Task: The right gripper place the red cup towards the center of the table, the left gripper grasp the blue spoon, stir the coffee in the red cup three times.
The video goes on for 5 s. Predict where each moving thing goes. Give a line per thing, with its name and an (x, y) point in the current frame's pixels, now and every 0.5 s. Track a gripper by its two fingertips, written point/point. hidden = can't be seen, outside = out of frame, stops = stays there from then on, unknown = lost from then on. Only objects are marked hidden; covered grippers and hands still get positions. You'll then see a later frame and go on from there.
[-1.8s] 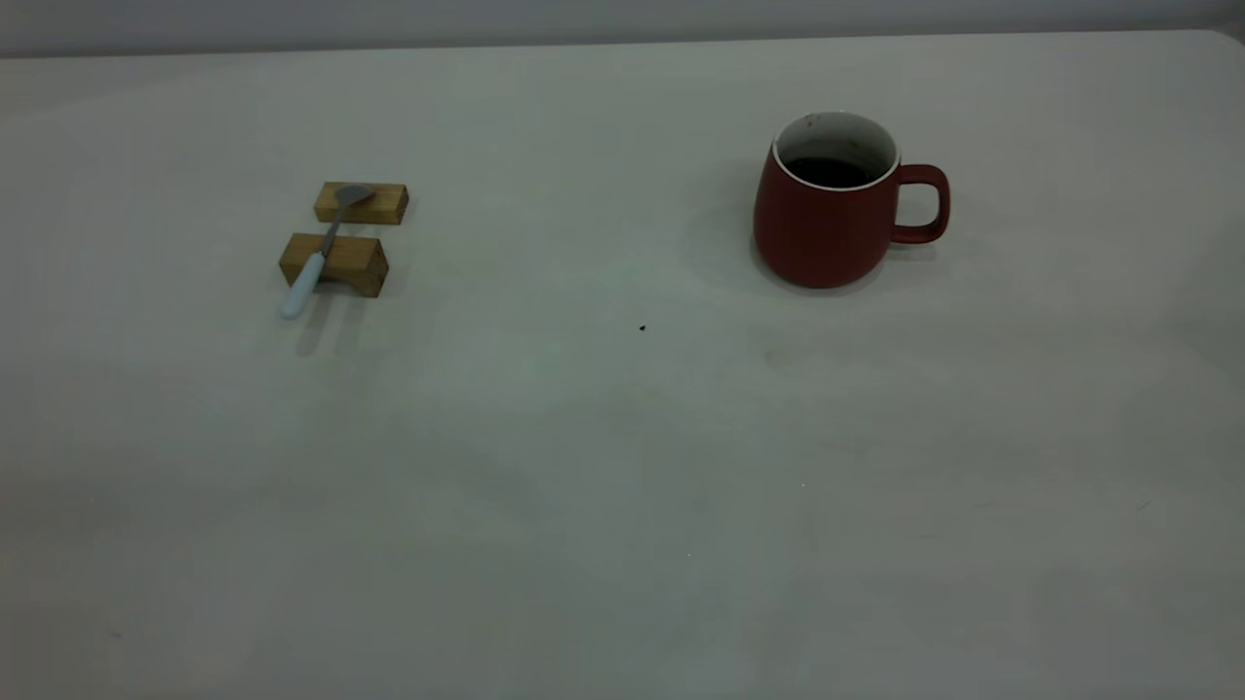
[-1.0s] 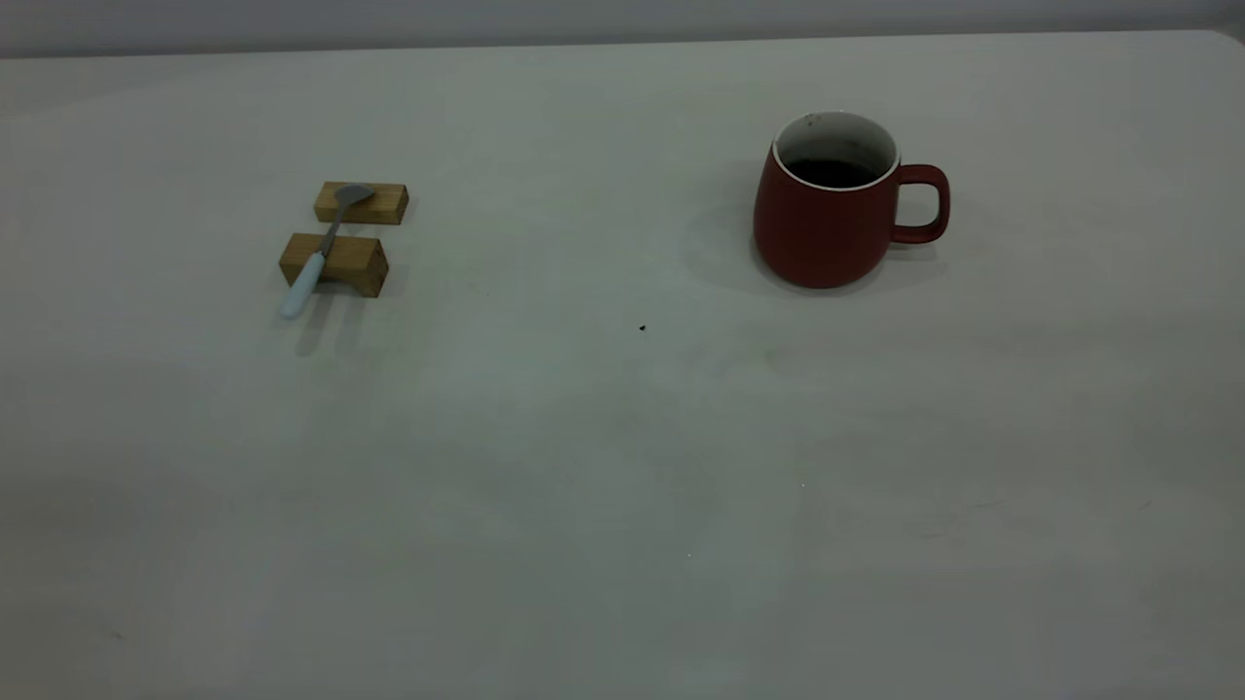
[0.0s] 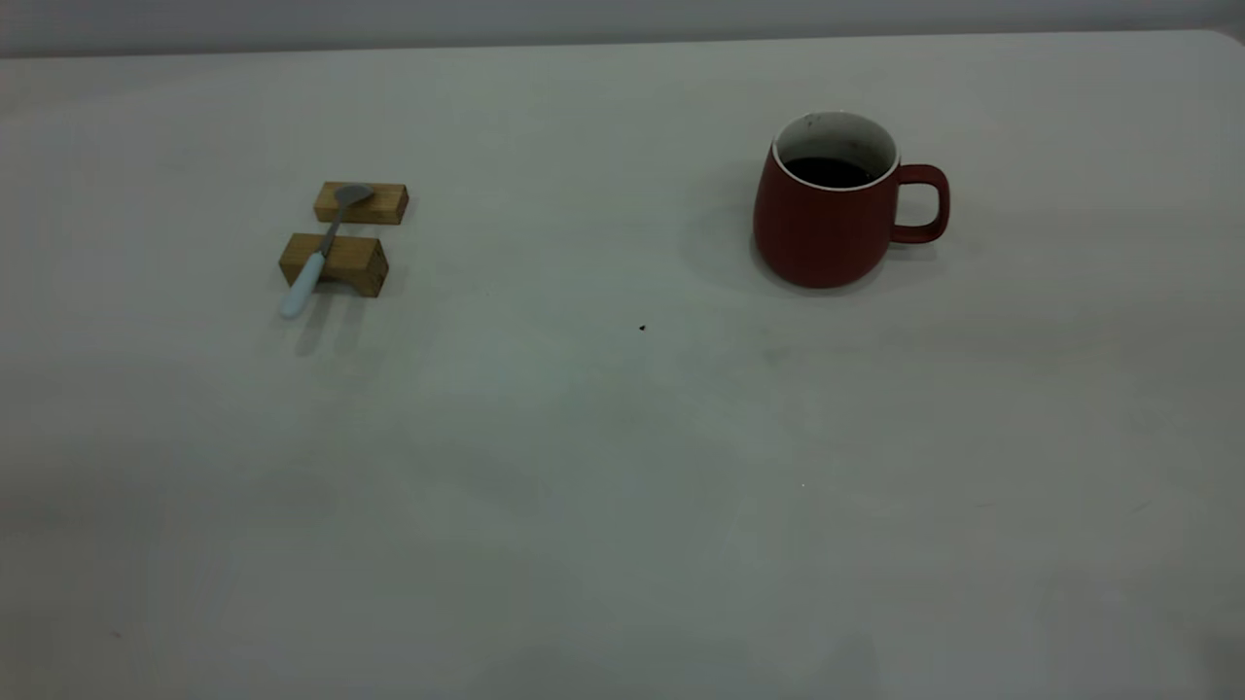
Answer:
red cup: (840, 200) (840, 200) (840, 200) (840, 200) (781, 189) (649, 199) (600, 209) stops
robot's right gripper: outside outside (1032, 164)/(1062, 102) (956, 225)/(963, 165) (855, 222)/(864, 164) (685, 219)/(691, 157) (690, 214)/(694, 156) outside/(880, 19) outside outside outside

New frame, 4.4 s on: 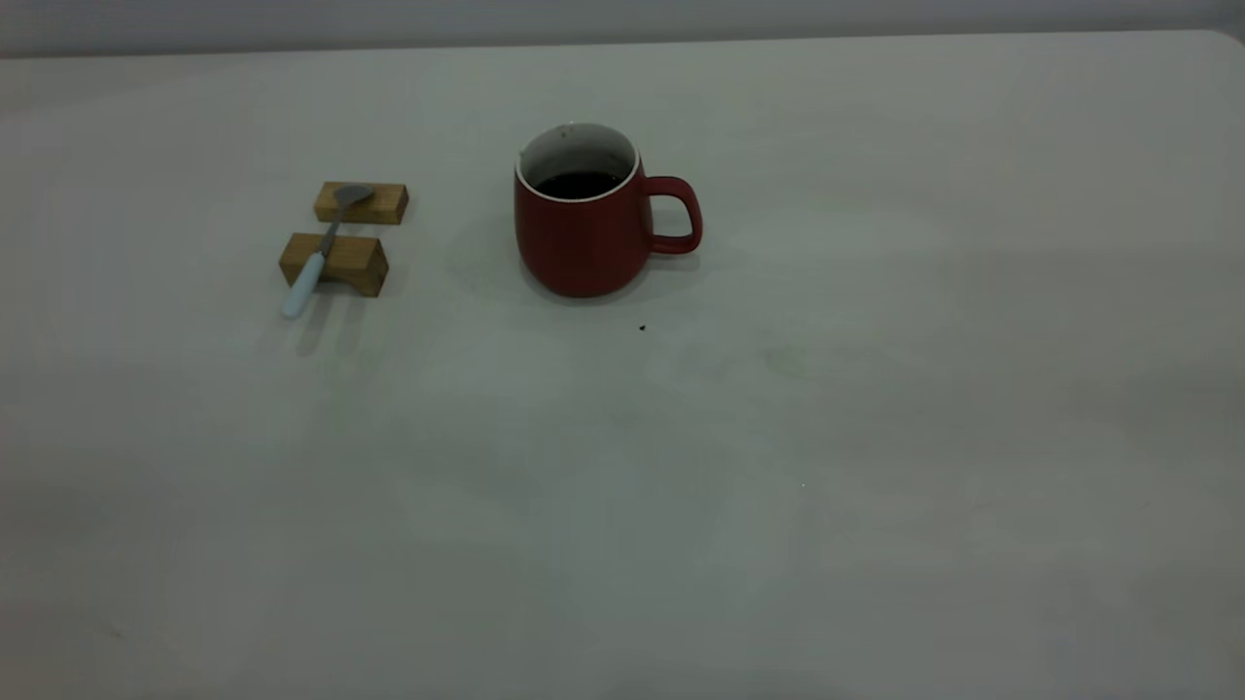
robot's left gripper: outside outside outside outside outside outside/(13, 181) (188, 257)/(274, 260) (243, 273)/(325, 275) (268, 338)/(341, 340) (289, 293)/(356, 292) (289, 311)/(356, 310)

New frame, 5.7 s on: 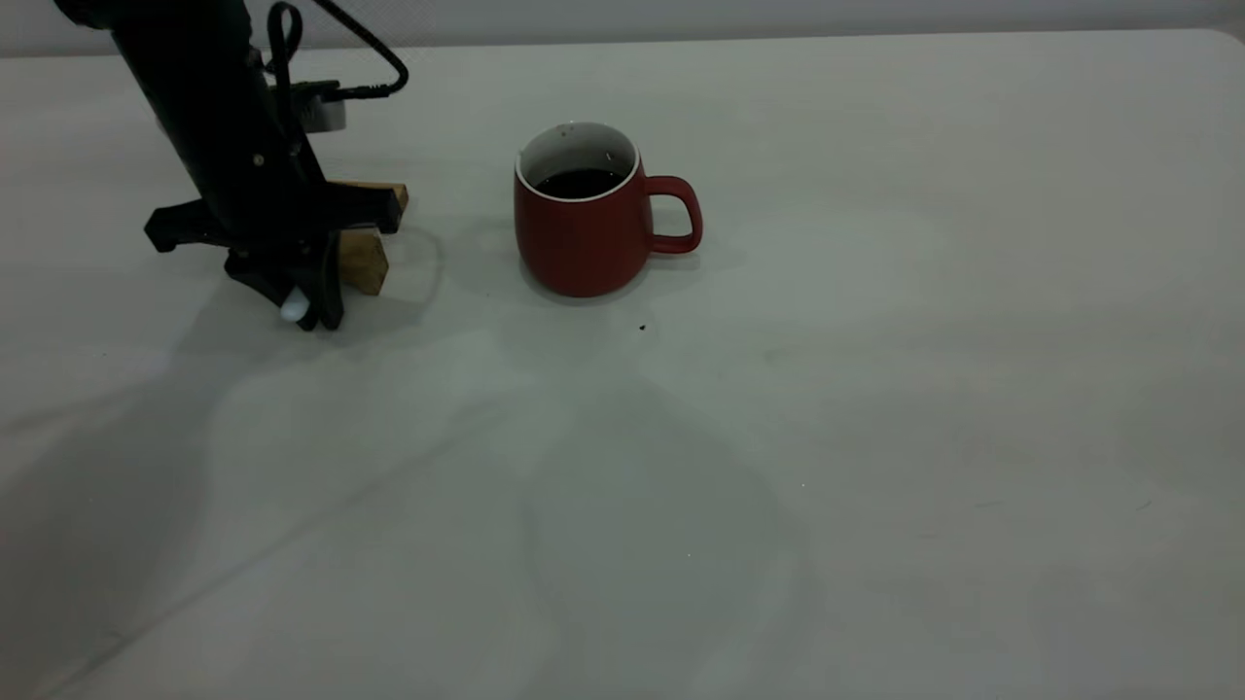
blue-handled spoon: (323, 253) (418, 107) (497, 19) (543, 34) (590, 86) (602, 107) (615, 126) (602, 112) (604, 128) (605, 138) (605, 145)
robot's left gripper: (317, 320)/(333, 319) (443, 158)/(457, 147) outside outside (665, 59)/(658, 51) (631, 92)/(625, 84) (708, 107)/(703, 99) (647, 87)/(642, 78) (689, 119)/(686, 110) (624, 102)/(619, 93) (630, 102)/(626, 93)

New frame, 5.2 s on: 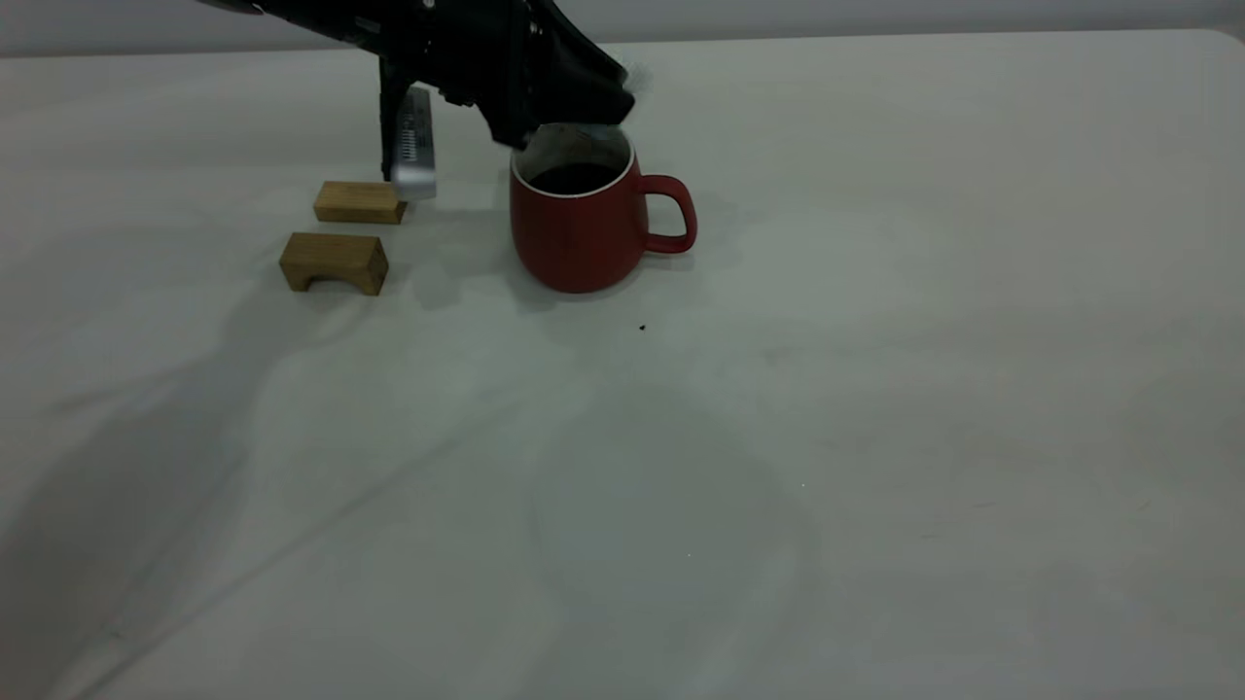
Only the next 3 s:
robot's left gripper: (627, 128)/(622, 100) (546, 76)/(602, 4) outside outside outside outside outside

